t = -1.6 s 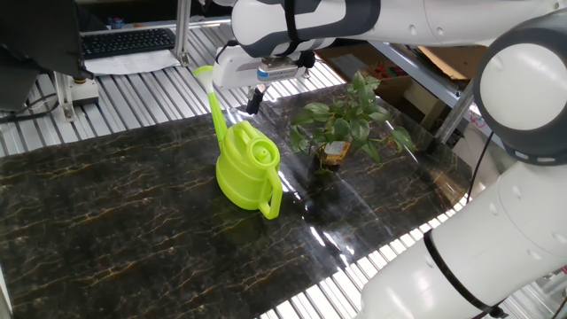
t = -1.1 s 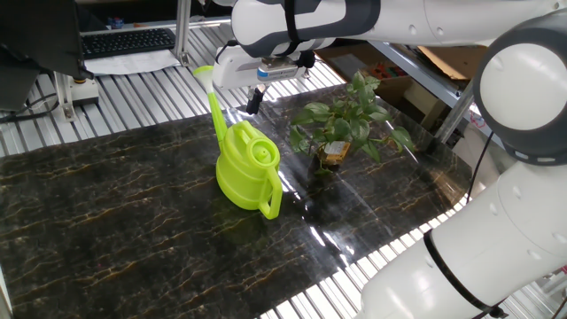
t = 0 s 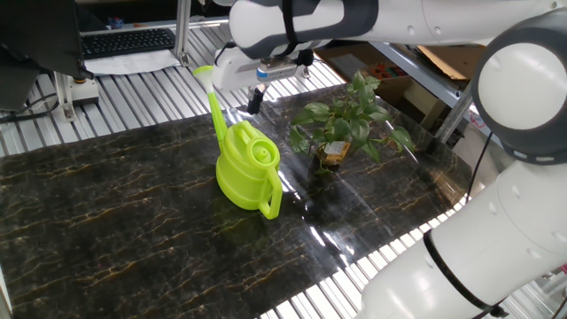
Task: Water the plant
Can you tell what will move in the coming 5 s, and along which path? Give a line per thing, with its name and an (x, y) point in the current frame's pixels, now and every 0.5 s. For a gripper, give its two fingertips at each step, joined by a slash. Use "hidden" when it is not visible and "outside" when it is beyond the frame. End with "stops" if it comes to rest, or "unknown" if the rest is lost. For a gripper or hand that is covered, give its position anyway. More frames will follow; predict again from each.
gripper: (253, 113)/(253, 113) (254, 113)/(254, 113) (248, 120)/(248, 120) (250, 119)/(250, 119) (249, 121)/(249, 121) (249, 121)/(249, 121) (249, 121)/(249, 121) (258, 119)/(239, 125) (260, 125)/(232, 134) (261, 132)/(232, 141) (262, 137)/(233, 146)

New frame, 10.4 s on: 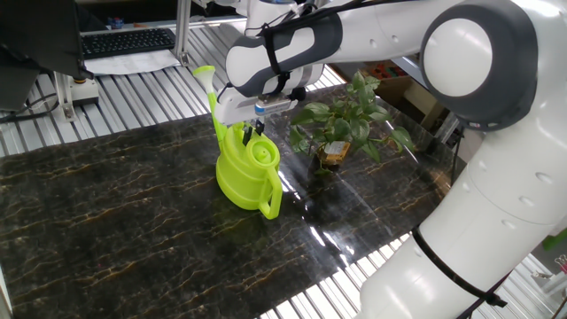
green watering can: (245, 162) (245, 162) (248, 159) (246, 161) (245, 167) (248, 170) (249, 174) (248, 178) (247, 179) (247, 179) (249, 173)
gripper: (265, 139)/(237, 147) (254, 142)/(248, 144) (256, 138)/(249, 140) (255, 137)/(248, 138) (254, 143)/(247, 143) (259, 145)/(251, 144) (260, 148)/(252, 146) (261, 151)/(252, 149) (260, 152)/(252, 149) (260, 154)/(252, 151) (262, 148)/(254, 145)

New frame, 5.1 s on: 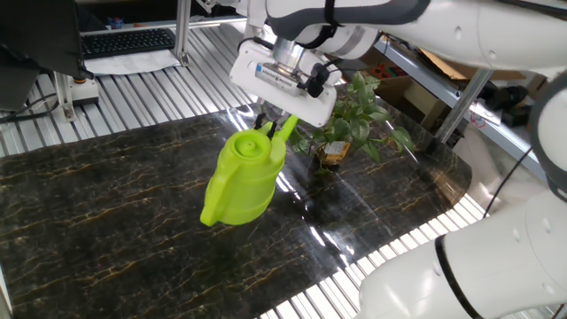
green watering can: (249, 172) (247, 169) (244, 165) (239, 160) (235, 153) (232, 145) (231, 135) (236, 128) (238, 124) stops
gripper: (263, 146)/(255, 142) (263, 145)/(255, 141) (260, 142)/(253, 137) (256, 135)/(250, 130) (254, 133)/(248, 128) (249, 120)/(243, 115) (250, 110)/(244, 105) (257, 103)/(251, 98) (256, 98)/(251, 93) stops

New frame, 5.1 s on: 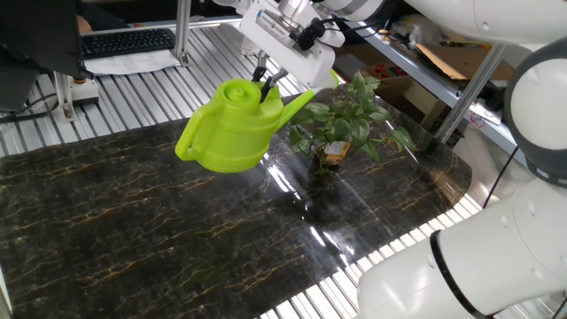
green watering can: (238, 123) (240, 123) (241, 124) (240, 122) (237, 117) (239, 105) (247, 92) (252, 85) (255, 80) (259, 76) (260, 76)
gripper: (257, 100)/(251, 95) (258, 101)/(252, 96) (258, 100)/(252, 96) (258, 99)/(252, 94) (255, 91)/(249, 86) (260, 77)/(254, 72) (268, 62)/(262, 57) (270, 56)/(264, 52) (274, 53)/(267, 49) (279, 48)/(272, 44) (282, 46)/(275, 42)

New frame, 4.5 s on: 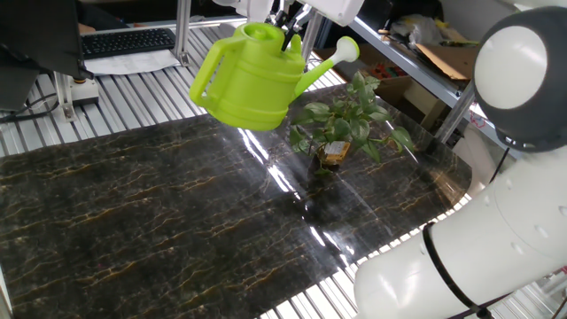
green watering can: (259, 76) (260, 76) (262, 74) (263, 71) (264, 69) (264, 69) (263, 67) (264, 64) (265, 61) (268, 57) (270, 54)
gripper: (279, 48)/(272, 44) (282, 46)/(275, 42) (283, 48)/(276, 44) (287, 41)/(280, 37) (288, 41)/(281, 37) (288, 42)/(281, 38) (289, 39)/(283, 36) (292, 35)/(285, 31) (294, 34)/(287, 31) (297, 31)/(291, 27) (298, 28)/(292, 24)

